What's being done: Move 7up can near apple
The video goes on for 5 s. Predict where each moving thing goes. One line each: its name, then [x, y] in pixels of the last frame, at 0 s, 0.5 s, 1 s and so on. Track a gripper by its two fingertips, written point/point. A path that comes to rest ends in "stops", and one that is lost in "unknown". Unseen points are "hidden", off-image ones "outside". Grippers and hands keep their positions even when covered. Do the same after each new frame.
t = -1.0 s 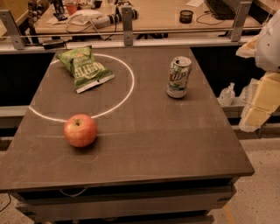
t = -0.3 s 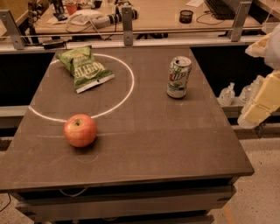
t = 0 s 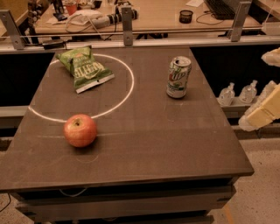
robot gripper: [242, 126]/[263, 58] [231, 131]/[264, 71] [223, 130]/[262, 77] [216, 126]/[258, 78] [209, 123]/[255, 80] [203, 119]/[248, 79] [197, 116]/[242, 78] [190, 111]/[233, 77] [182, 105]/[220, 74] [174, 97]/[208, 67] [167, 92]/[197, 63]

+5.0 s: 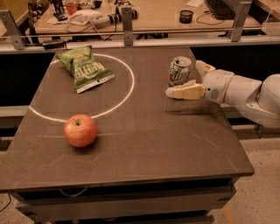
7up can: [179, 77] [179, 77] [179, 77] [168, 80] [157, 84] [148, 89] [138, 93] [131, 96] [125, 100] [118, 108] [112, 115]
robot gripper: [167, 92]/[197, 63] [164, 87]/[186, 64] [165, 81]/[178, 67] [154, 85]/[166, 69] [143, 89]/[156, 73] [133, 94]/[145, 76] [123, 99]/[135, 80] [116, 103]/[128, 82] [110, 107]/[122, 86] [104, 115]/[115, 93] [98, 124]/[109, 100]

